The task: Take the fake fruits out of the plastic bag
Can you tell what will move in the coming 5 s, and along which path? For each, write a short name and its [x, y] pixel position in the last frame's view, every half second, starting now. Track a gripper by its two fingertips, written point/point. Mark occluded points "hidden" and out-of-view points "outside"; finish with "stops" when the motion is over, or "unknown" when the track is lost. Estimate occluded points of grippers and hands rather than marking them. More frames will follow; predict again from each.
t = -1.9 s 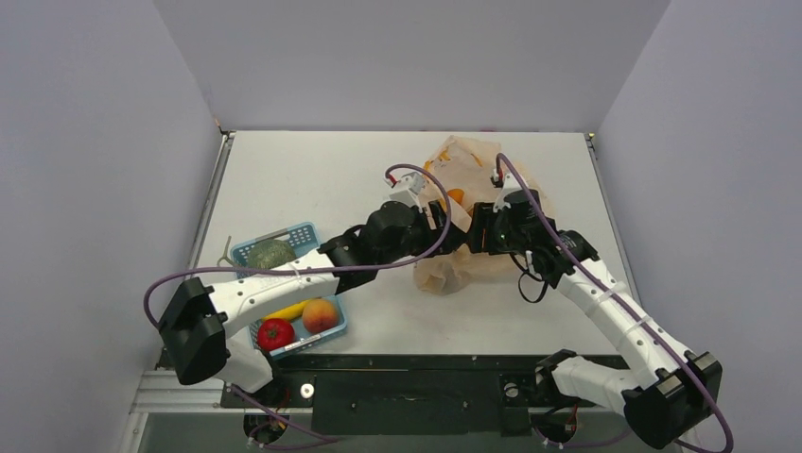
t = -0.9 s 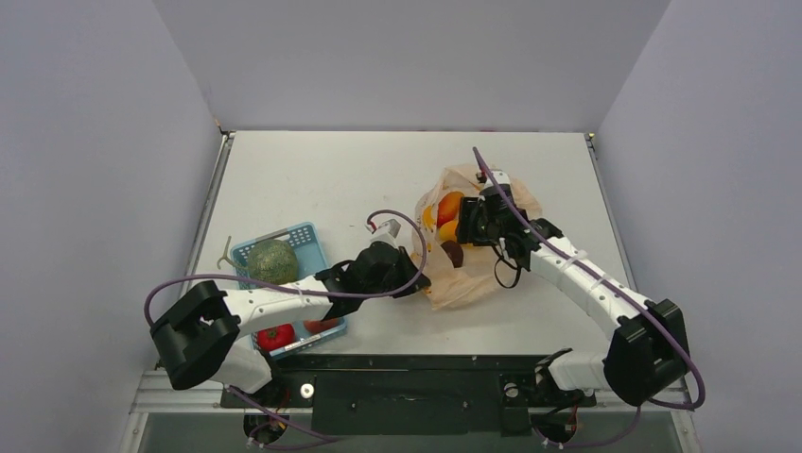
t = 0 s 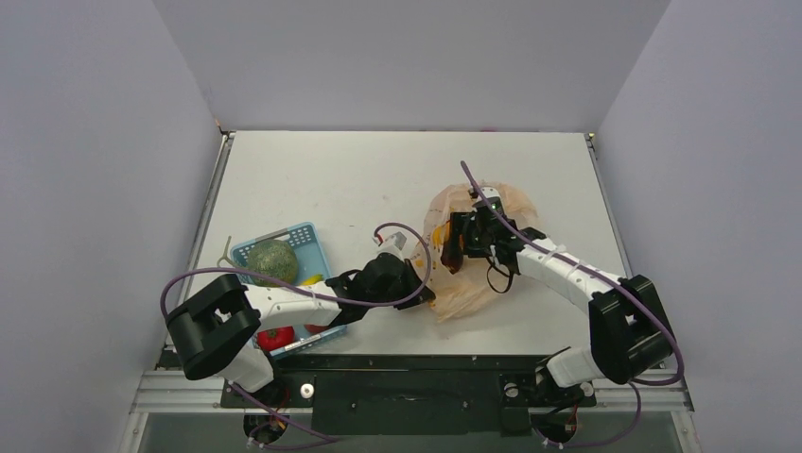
large dark purple fruit: [451, 259] [451, 260] [452, 259] [473, 228] [469, 221] [401, 249] [325, 281] [309, 277] [312, 279] stops
robot's left gripper: [435, 295]/[435, 295] [435, 298]/[435, 298] [435, 300]/[435, 300] [435, 299]/[442, 297] [403, 276]/[415, 274] [281, 202]/[300, 198] [237, 184]/[259, 177] [217, 196]/[238, 188] [217, 195]/[238, 187] [231, 191]/[252, 186] [300, 190]/[318, 192]
robot's right gripper: [448, 247]/[471, 248] [437, 259]/[461, 255] [443, 257]/[466, 253] [462, 228]/[487, 228] [461, 225]/[486, 224] [370, 249]/[395, 239] [311, 291]/[333, 276] [293, 281]/[315, 267] [291, 276]/[319, 258] [327, 271]/[356, 253] [438, 231]/[469, 228]

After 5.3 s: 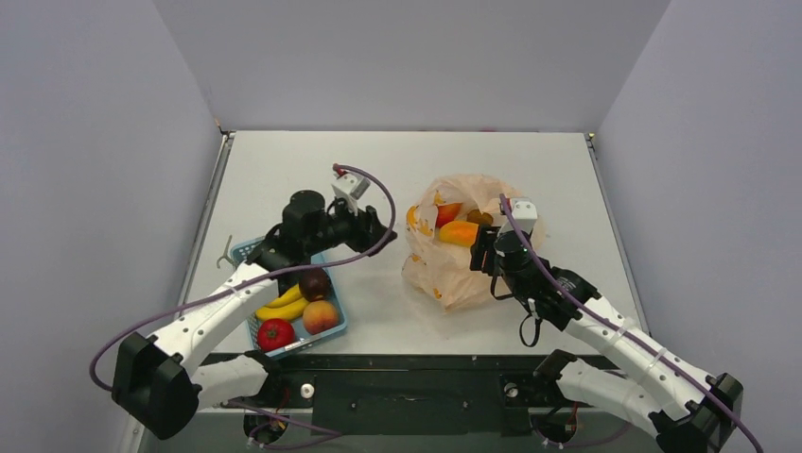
translucent orange plastic bag: [474, 245] [471, 248] [470, 252] [471, 255] [467, 259] stops
yellow-orange mango: [462, 233] [461, 233] [460, 233] [459, 235] [462, 241] [467, 248] [463, 245] [461, 243] hidden hidden [466, 241]
red-orange fruit: [447, 214] [448, 219] [450, 223] [451, 225] hidden hidden hidden hidden hidden hidden [454, 231]
robot's left gripper: [381, 222]/[395, 232] [415, 235]/[428, 241] [423, 252]/[426, 252] [421, 262]/[421, 262] [419, 268]/[419, 268] [417, 269]/[417, 269] [418, 267]/[418, 267] [418, 266]/[421, 266] [383, 227]/[395, 229] [327, 193]/[344, 193] [255, 183]/[274, 178]
robot's right gripper: [473, 247]/[492, 248] [462, 253]/[472, 253] [439, 273]/[445, 272] [445, 255]/[460, 257] [428, 273]/[455, 273] [438, 278]/[453, 277] [446, 258]/[458, 258] [458, 243]/[470, 244] [443, 236]/[455, 236] [400, 229]/[412, 227] [300, 232]/[312, 230]

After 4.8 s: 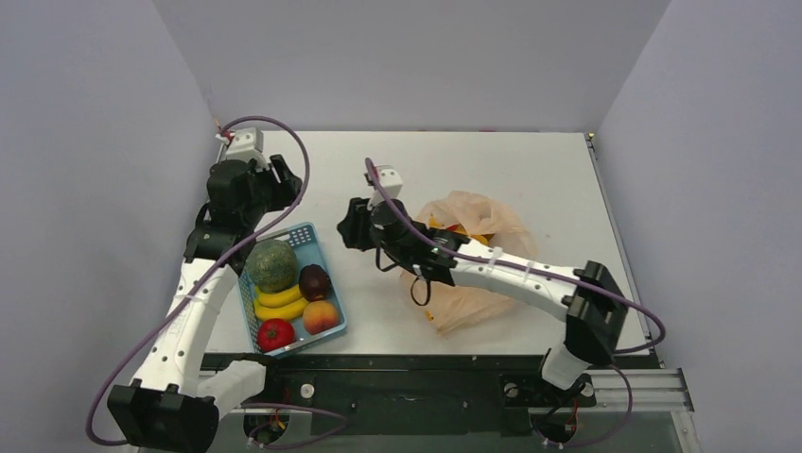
translucent orange plastic bag: [465, 260] [465, 260] [465, 260] [465, 260] [465, 260] [465, 260] [467, 260] [467, 247] [461, 233] stops
yellow-orange mango: [466, 241] [466, 241] [466, 241] [466, 241] [466, 241] [466, 241] [466, 241] hidden hidden hidden [464, 219]
robot's left gripper: [281, 184]/[299, 181] [245, 184]/[266, 177] [250, 183]/[275, 176] [256, 182]/[280, 176] [287, 184]/[313, 182] [324, 202]/[350, 208] [341, 220]/[363, 231] [336, 216]/[359, 227] [332, 213]/[354, 223] [332, 212]/[355, 221] [340, 216]/[362, 225]
robot's right gripper: [339, 227]/[352, 224] [286, 238]/[297, 236] [276, 240]/[303, 236] [293, 243]/[321, 235] [385, 241]/[411, 234] [473, 242]/[495, 247] [449, 242]/[467, 254] [455, 223]/[471, 242] [454, 214]/[472, 234] [464, 230]/[468, 234] [462, 245]/[462, 245]

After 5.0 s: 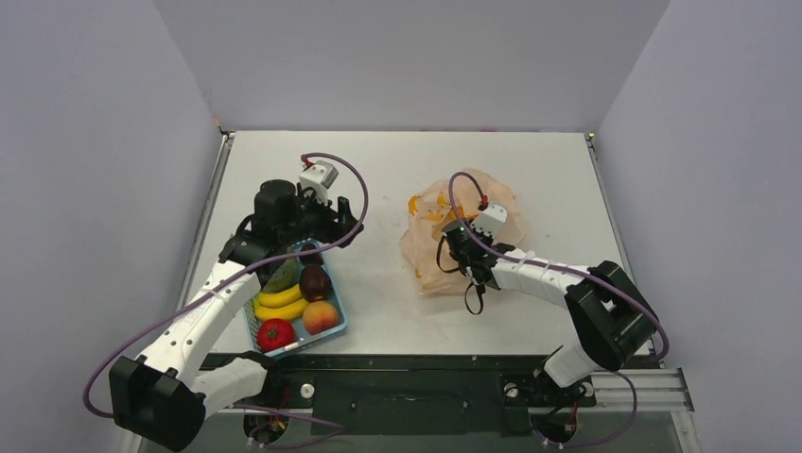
translucent orange plastic bag: [464, 234] [456, 249] [458, 253] [454, 262] [443, 266] [436, 265] [431, 264] [427, 266] [443, 252] stops
yellow-orange mango: [464, 219] [460, 233] [460, 236] [456, 238] hidden [431, 248] [437, 251] [427, 260] [450, 258] [459, 237] [454, 225]
robot's left gripper: [340, 216]/[362, 225] [401, 281]/[421, 282] [410, 284]/[431, 282] [414, 306]/[414, 306] [410, 311]/[410, 311] [407, 314]/[407, 314] [410, 320]/[410, 320] [405, 313]/[405, 313] [416, 302]/[416, 302] [414, 287]/[426, 287] [370, 257]/[384, 256]
robot's right gripper: [461, 246]/[462, 246] [436, 271]/[452, 276] [455, 260]/[469, 265] [449, 252]/[476, 252] [445, 249]/[473, 238] [440, 252]/[463, 235] [426, 248]/[449, 234] [420, 267]/[436, 257] [432, 252]/[452, 247] [447, 235]/[466, 233] [440, 222]/[460, 219]

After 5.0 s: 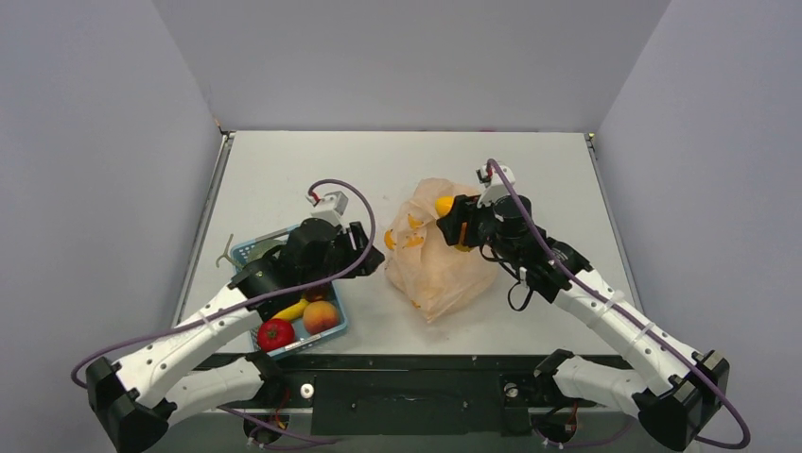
translucent orange plastic bag: [444, 248] [444, 248] [444, 248] [444, 248] [444, 248] [444, 248] [441, 252] [450, 255] [476, 266] [474, 282] [467, 282]
yellow-orange mango: [454, 224] [347, 258] [293, 301] stops
robot's left gripper: [366, 257]/[381, 256] [278, 259]/[306, 257] [249, 269]/[280, 266] [252, 271]/[283, 267] [282, 275]/[313, 272] [356, 278]/[386, 274] [383, 237]/[413, 234] [415, 232]/[421, 232] [446, 244]/[446, 244] [438, 269]/[438, 269] [444, 279]/[444, 280]
robot's right gripper: [438, 222]/[457, 218] [319, 257]/[337, 254] [268, 307]/[285, 298] [274, 308]/[298, 292] [365, 251]/[391, 241] [447, 254]/[463, 254] [438, 283]/[450, 282] [442, 278]/[453, 279] [462, 250]/[473, 256] [455, 251]/[471, 260] [453, 238]/[466, 247]

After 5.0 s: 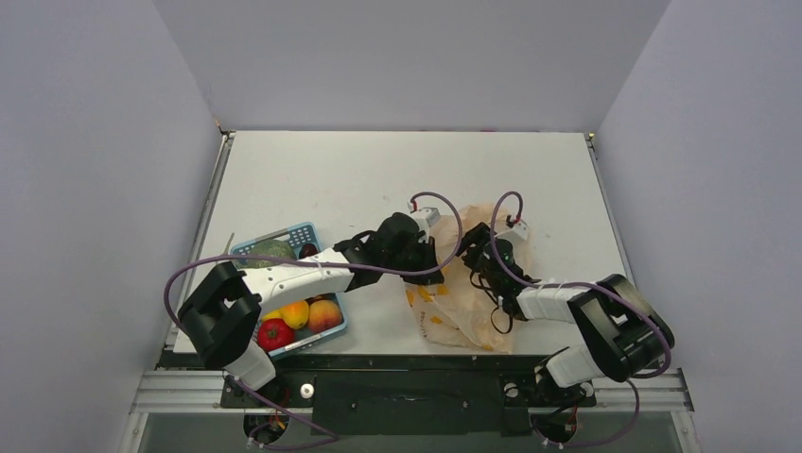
translucent orange plastic bag: [467, 282] [459, 269] [456, 267] [461, 259] [462, 251] [452, 248] [458, 256] [463, 268] [469, 273] [472, 274] [478, 267]
red-orange fruit: hidden [407, 259] [404, 256] hidden hidden hidden [441, 241] [452, 248] [450, 255] hidden [454, 241]
robot's left gripper: [444, 279]/[444, 280] [396, 247]/[423, 248] [373, 249]/[389, 244] [415, 249]/[416, 248] [420, 260]/[420, 260] [419, 260]/[419, 260] [411, 254]/[411, 254] [402, 242]/[402, 242] [396, 263]/[405, 258] [390, 264]/[403, 260] [416, 265]/[431, 263]
robot's right gripper: [453, 238]/[465, 247] [438, 244]/[451, 250] [429, 248]/[441, 251] [419, 245]/[431, 248] [411, 232]/[424, 236] [410, 234]/[424, 235] [427, 229]/[442, 230] [439, 230]/[453, 230] [438, 255]/[452, 256] [442, 259]/[456, 258] [434, 233]/[448, 232]

